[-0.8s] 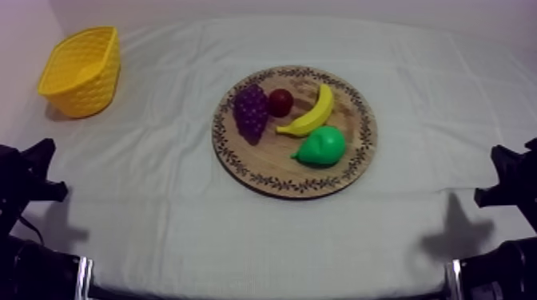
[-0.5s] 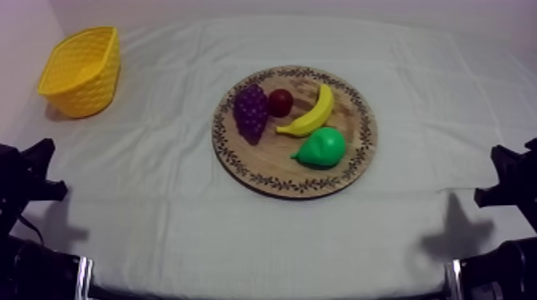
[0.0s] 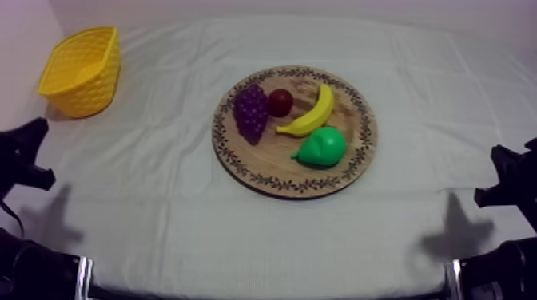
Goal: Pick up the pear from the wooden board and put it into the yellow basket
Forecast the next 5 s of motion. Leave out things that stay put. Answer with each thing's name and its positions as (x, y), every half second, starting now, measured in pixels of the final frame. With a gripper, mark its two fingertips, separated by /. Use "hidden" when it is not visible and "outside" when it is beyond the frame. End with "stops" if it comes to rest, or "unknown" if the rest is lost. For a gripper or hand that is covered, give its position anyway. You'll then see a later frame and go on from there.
robot's left gripper: (40, 126)/(40, 126) (40, 27)/(40, 27) outside outside (279, 44)/(279, 44) (293, 67)/(302, 80) (286, 74)/(323, 133) (303, 107)/(334, 164) (310, 126)/(336, 178) (319, 129)/(342, 178) (319, 130)/(341, 174)

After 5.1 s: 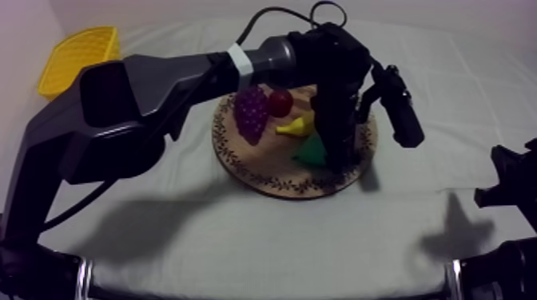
green pear: (322, 148) (320, 142) (297, 104) (284, 80) hidden hidden hidden hidden (89, 71) (91, 70) (94, 69)
robot's left gripper: (318, 130)/(340, 173) (315, 134)/(333, 165) (303, 114)/(324, 145) (253, 5)/(285, 33) outside outside (61, 4)/(89, 6) (58, 36)/(86, 37) (36, 25)/(70, 27) (13, 11)/(37, 9) outside

